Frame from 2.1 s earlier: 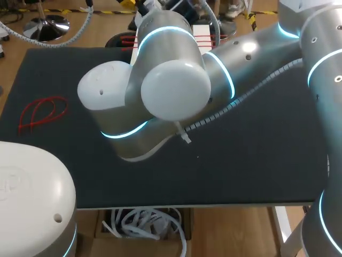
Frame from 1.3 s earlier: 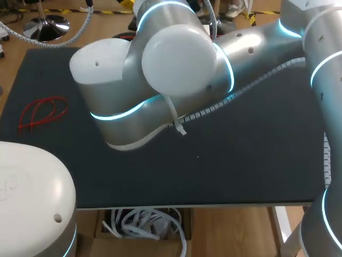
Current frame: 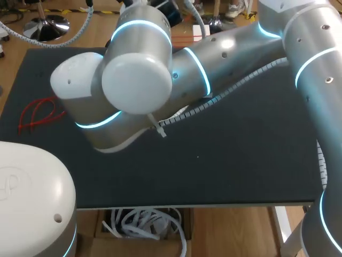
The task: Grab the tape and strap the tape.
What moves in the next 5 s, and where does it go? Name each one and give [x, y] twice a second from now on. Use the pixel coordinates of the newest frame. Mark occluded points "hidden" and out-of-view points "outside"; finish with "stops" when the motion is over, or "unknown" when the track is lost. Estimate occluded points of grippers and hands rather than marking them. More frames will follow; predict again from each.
red wire tie: [174, 36] [174, 36] [174, 36] [174, 36] [174, 36] [174, 36] [172, 33] [169, 30] [168, 28] [166, 27] [165, 26]

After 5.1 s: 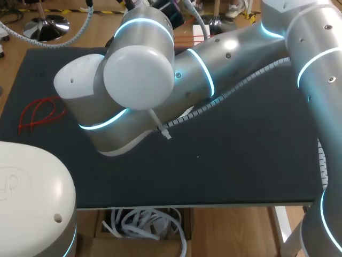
red wire tie: [165, 26] [164, 25] [164, 24] [165, 23] [165, 23] [165, 23] [165, 23] [165, 22] [165, 22] [163, 21] [161, 20]

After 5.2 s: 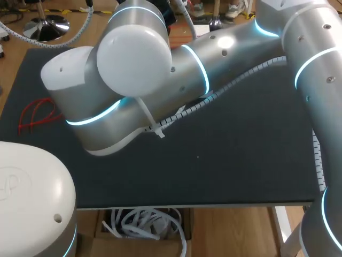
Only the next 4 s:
red wire tie: [160, 19] [159, 18] [158, 17] [157, 18] hidden hidden hidden [88, 76] [69, 93]
robot's left gripper: [135, 4] [135, 4] [135, 4] [135, 4] [135, 4] [135, 4] [107, 36] [65, 66] [44, 81]

